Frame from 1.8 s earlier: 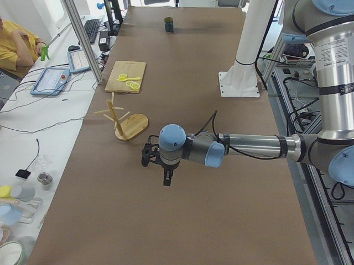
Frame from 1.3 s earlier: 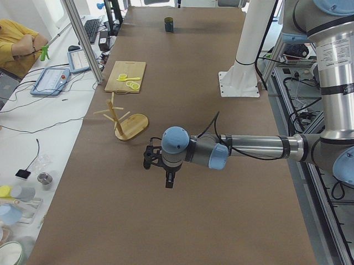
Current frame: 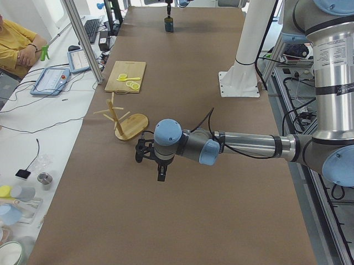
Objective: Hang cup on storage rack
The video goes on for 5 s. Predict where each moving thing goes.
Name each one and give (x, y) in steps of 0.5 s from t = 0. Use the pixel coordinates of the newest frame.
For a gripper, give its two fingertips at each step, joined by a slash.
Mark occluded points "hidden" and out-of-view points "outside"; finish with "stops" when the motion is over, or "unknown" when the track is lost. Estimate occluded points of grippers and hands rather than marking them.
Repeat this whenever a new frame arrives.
dark teal cup: (169, 24) (169, 25) (168, 25) (167, 28) (173, 44) (177, 56) (179, 65) (180, 74) stops
robot's left gripper: (161, 177)/(163, 157) (160, 177)/(162, 158) (159, 176)/(161, 157) (159, 150)/(161, 132) (160, 120)/(165, 104) (161, 95)/(170, 83) (165, 85)/(176, 77) (175, 85)/(186, 78) (180, 88)/(190, 82) stops
robot's right gripper: (169, 18)/(169, 14) (168, 21)/(169, 18) (167, 19)/(167, 19) (167, 22)/(167, 22) (173, 39)/(173, 39) (181, 54)/(181, 54) (181, 62)/(181, 62) (180, 69)/(180, 69) (176, 70)/(175, 67) (169, 53)/(169, 48) (168, 44)/(167, 40)

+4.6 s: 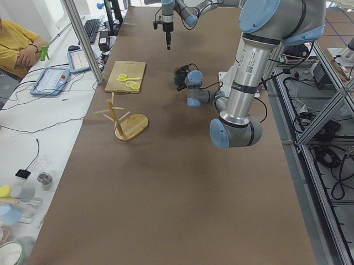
dark teal cup: (180, 76) (180, 76) (180, 76) (180, 76) (178, 74) (163, 73) (148, 75) (133, 77) (118, 80) (116, 86) (116, 92)
robot's left gripper: (180, 88)/(190, 83) (180, 89)/(189, 83) (180, 86)/(189, 81) (180, 86)/(185, 83) (183, 83)/(186, 82) (171, 81)/(173, 79) (152, 77)/(152, 74) (133, 75)/(132, 72) (127, 74)/(124, 72) (124, 79)/(122, 77) (124, 88)/(121, 87)
robot's right gripper: (169, 49)/(169, 45) (167, 43)/(167, 39) (167, 40)/(166, 35) (167, 39)/(166, 35) (167, 38)/(166, 34) (167, 25)/(167, 21) (170, 18)/(169, 13) stops

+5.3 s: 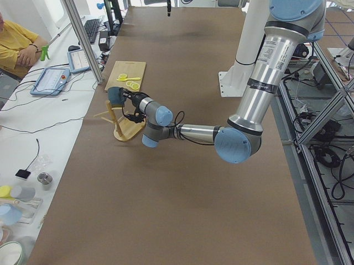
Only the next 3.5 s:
robot's left gripper: (125, 90)/(122, 89) (133, 94)/(122, 88) (138, 118)/(131, 104) (127, 150)/(128, 131) (119, 182)/(127, 165) (131, 188)/(138, 170) (145, 185)/(150, 167) (151, 193)/(157, 175)
robot's right gripper: (169, 16)/(169, 12) (169, 16)/(168, 11) (169, 16)/(168, 11) (167, 13)/(167, 8) (167, 8)/(166, 3) (168, 6)/(167, 1) stops

